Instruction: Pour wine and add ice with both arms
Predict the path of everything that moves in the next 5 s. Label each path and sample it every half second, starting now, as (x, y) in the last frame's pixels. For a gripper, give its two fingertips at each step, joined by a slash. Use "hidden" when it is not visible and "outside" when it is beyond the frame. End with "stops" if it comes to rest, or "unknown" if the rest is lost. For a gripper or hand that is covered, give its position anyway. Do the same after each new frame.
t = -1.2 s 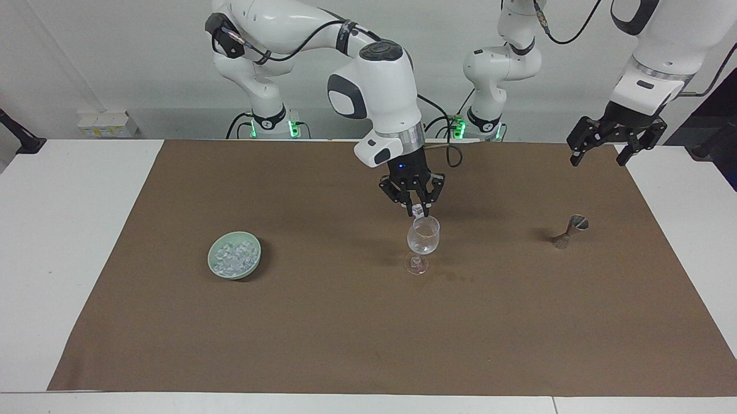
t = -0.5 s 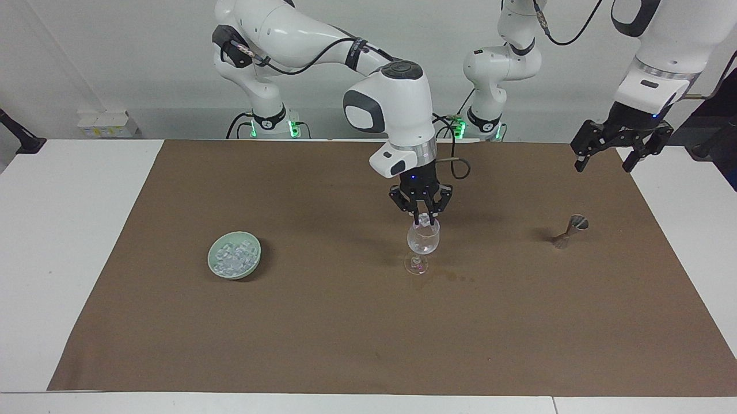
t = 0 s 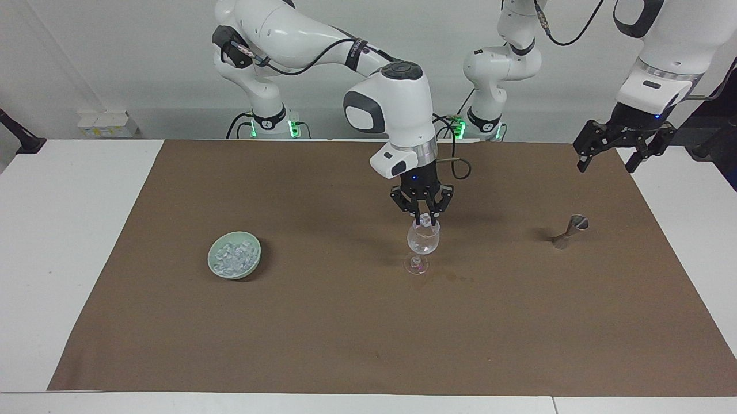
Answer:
clear ice cube: (425, 220) (426, 220) (424, 237) (423, 245) stops
robot's right gripper: (420, 223)/(433, 224) (420, 223)/(433, 224) (418, 223)/(436, 223) (411, 220)/(447, 220) (370, 226)/(410, 229) (304, 229)/(345, 238) (239, 207)/(281, 217) (196, 173)/(238, 182) (163, 153)/(205, 161) (145, 145)/(185, 151) (148, 143)/(188, 148)

